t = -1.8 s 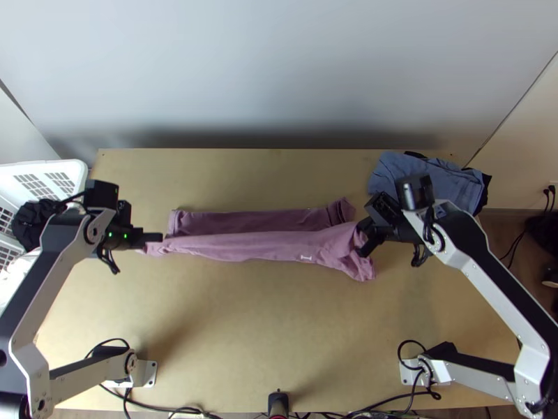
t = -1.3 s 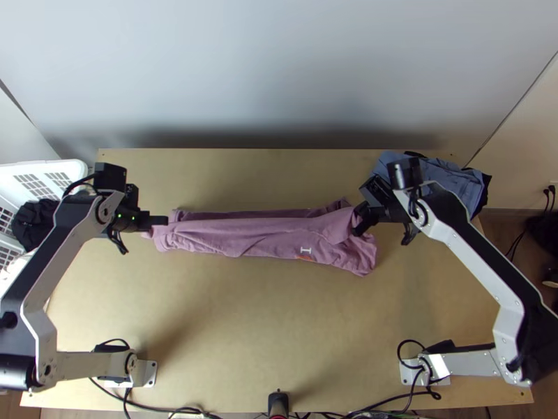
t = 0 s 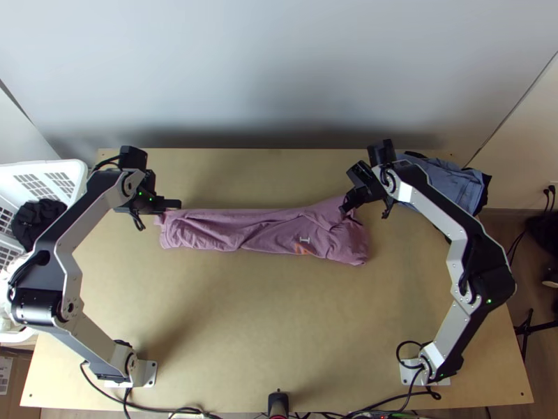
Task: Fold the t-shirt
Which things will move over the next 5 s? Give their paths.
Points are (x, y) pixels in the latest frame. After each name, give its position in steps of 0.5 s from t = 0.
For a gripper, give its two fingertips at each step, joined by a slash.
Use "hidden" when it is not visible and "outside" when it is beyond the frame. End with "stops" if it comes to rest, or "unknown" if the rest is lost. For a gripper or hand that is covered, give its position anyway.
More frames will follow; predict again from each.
pink t-shirt: (271, 231) (271, 231) (271, 231) (271, 231) (271, 231) (271, 231) (272, 231) (267, 231) (254, 231) (255, 229) (264, 227)
robot's left gripper: (159, 213)/(159, 213) (165, 215)/(165, 215) (149, 214)/(173, 216) (149, 236)/(175, 238) (164, 233)/(189, 236) (167, 234)/(191, 236) (183, 236)/(183, 236) (170, 231)/(170, 231) (155, 230)/(156, 230) (160, 215)/(160, 215) (185, 191)/(185, 191)
robot's right gripper: (346, 196)/(346, 196) (346, 203)/(346, 203) (339, 205)/(360, 190) (328, 199)/(351, 180) (315, 222)/(335, 199) (309, 233)/(329, 208) (297, 242)/(314, 217) (275, 242)/(290, 217) (263, 247)/(277, 222) (259, 251)/(272, 228) (260, 254)/(274, 231)

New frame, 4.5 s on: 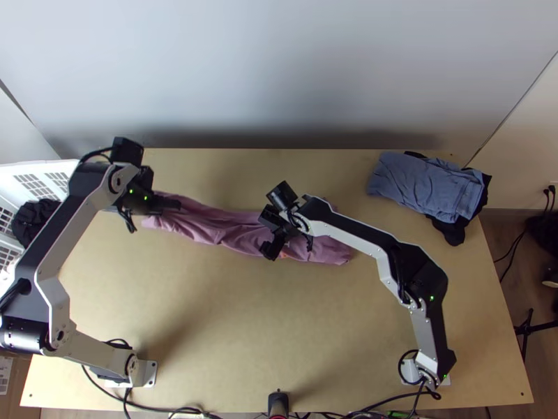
pink t-shirt: (255, 229) (264, 227) (275, 226) (290, 225) (301, 227) (307, 231) (310, 234) (313, 235) (315, 236) (315, 236) (307, 233)
robot's left gripper: (160, 215)/(160, 215) (185, 191)/(185, 191) (216, 187)/(216, 187) (262, 191)/(262, 192) (315, 205)/(315, 205) (329, 227)/(329, 227) (305, 220)/(326, 237) (256, 221)/(279, 236) (251, 234)/(273, 247) (261, 236)/(277, 244) (264, 228)/(265, 229)
robot's right gripper: (259, 251)/(272, 228) (260, 254)/(274, 231) (290, 221)/(308, 197) (353, 208)/(379, 189) (374, 216)/(402, 200) (384, 222)/(414, 207) (384, 226)/(414, 211) (371, 229)/(398, 213) (360, 237)/(386, 219) (357, 246)/(382, 227) (349, 247)/(372, 226)

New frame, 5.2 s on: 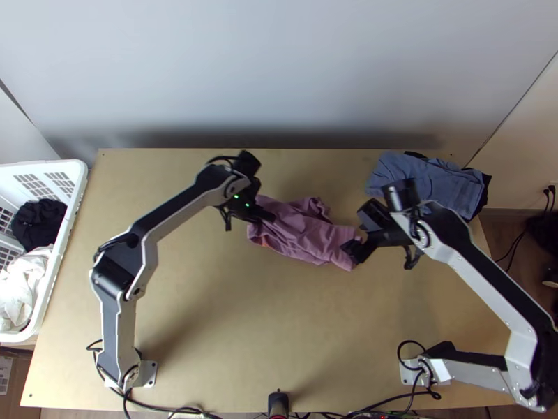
pink t-shirt: (301, 231) (294, 231) (294, 231) (294, 231) (294, 229) (295, 223) (330, 205) (398, 160) (446, 142) (446, 150) (438, 168)
robot's left gripper: (256, 224)/(256, 224) (237, 218)/(258, 223) (217, 219)/(242, 224) (208, 222)/(233, 226) (210, 222)/(235, 226) (212, 221)/(236, 225) (214, 219)/(238, 224) (209, 222)/(234, 227) (199, 231)/(225, 236) (192, 236)/(218, 240) (189, 237)/(215, 241)
robot's right gripper: (337, 248)/(359, 226) (308, 255)/(324, 229) (286, 272)/(296, 241) (292, 269)/(300, 239) (292, 256)/(301, 227) (297, 224)/(298, 222) (324, 185)/(326, 183) (406, 135)/(409, 133) (465, 111)/(469, 109) (460, 128)/(463, 127) (441, 149)/(444, 148)

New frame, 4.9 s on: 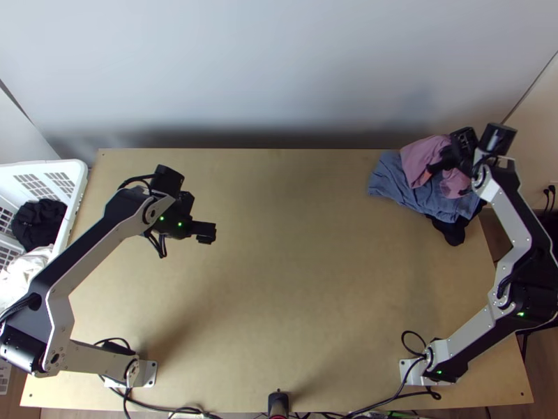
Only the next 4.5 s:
pink t-shirt: (439, 166) (435, 177) (436, 178) (435, 179) (429, 182) stops
robot's left gripper: (189, 237)/(215, 241) (189, 235)/(215, 239) (190, 234)/(216, 238) (189, 238)/(215, 242) (188, 239)/(214, 243) (188, 240)/(214, 245) (184, 246)/(210, 252) (147, 232)/(178, 239) (94, 252)/(133, 258) (97, 264)/(134, 265)
robot's right gripper: (445, 143)/(448, 142) (432, 180)/(437, 178) (436, 171)/(468, 161) (411, 159)/(441, 149) (387, 202)/(412, 193) (403, 189)/(431, 179) (428, 177)/(462, 167) (447, 216)/(492, 208) (433, 241)/(477, 235) (410, 252)/(449, 245)

